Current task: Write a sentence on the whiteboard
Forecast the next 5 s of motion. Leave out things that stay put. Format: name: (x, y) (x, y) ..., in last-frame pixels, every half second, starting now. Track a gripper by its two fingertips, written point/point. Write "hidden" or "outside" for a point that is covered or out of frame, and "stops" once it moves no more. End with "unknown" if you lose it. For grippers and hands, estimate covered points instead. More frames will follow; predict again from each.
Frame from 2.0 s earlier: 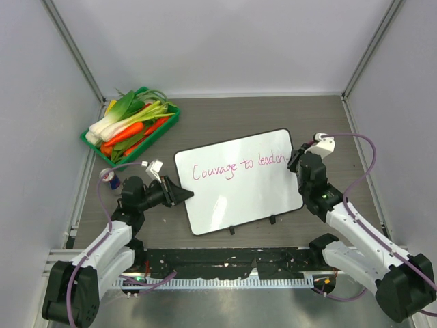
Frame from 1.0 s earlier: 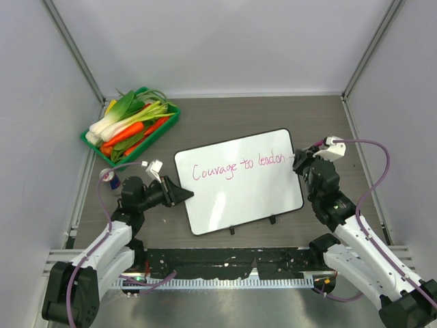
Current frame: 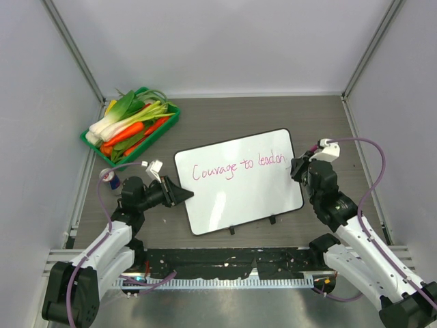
white marker with pink cap: (302, 157) (299, 163) (296, 169) (297, 169) (301, 164) (307, 153) (313, 149) (322, 152) (323, 161) (317, 172) (316, 176)
robot's left gripper: (190, 193)/(192, 193) (190, 193)/(192, 193) (190, 193)/(192, 193) (190, 193)/(192, 193) (190, 193)/(192, 193) (189, 193)/(191, 193) (185, 192)/(190, 192) (180, 190)/(193, 191) stops
robot's right gripper: (294, 160)/(297, 161) (291, 166)/(294, 166) (287, 172)/(289, 173) (286, 180)/(288, 181) (293, 162)/(295, 163) (296, 152)/(298, 153) (304, 154)/(306, 155) (313, 154)/(315, 155) (317, 163)/(319, 165) (309, 171)/(310, 173) (304, 179)/(305, 181)

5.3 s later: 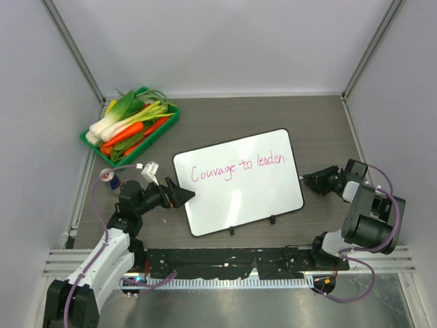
robot's left gripper: (181, 191)/(193, 192) (181, 190)/(193, 192) (179, 189)/(192, 192) (169, 184)/(183, 182) (152, 181)/(170, 172) (148, 178)/(168, 169) (141, 180)/(163, 170) (135, 181)/(157, 170) stops
robot's right gripper: (304, 177)/(306, 182) (306, 174)/(308, 183) (312, 159)/(319, 177) (319, 152)/(328, 170) (307, 142)/(322, 157) (290, 141)/(310, 151) (279, 151)/(303, 156) (289, 150)/(313, 156) (288, 151)/(312, 157) (294, 156)/(318, 163) (293, 160)/(318, 169)

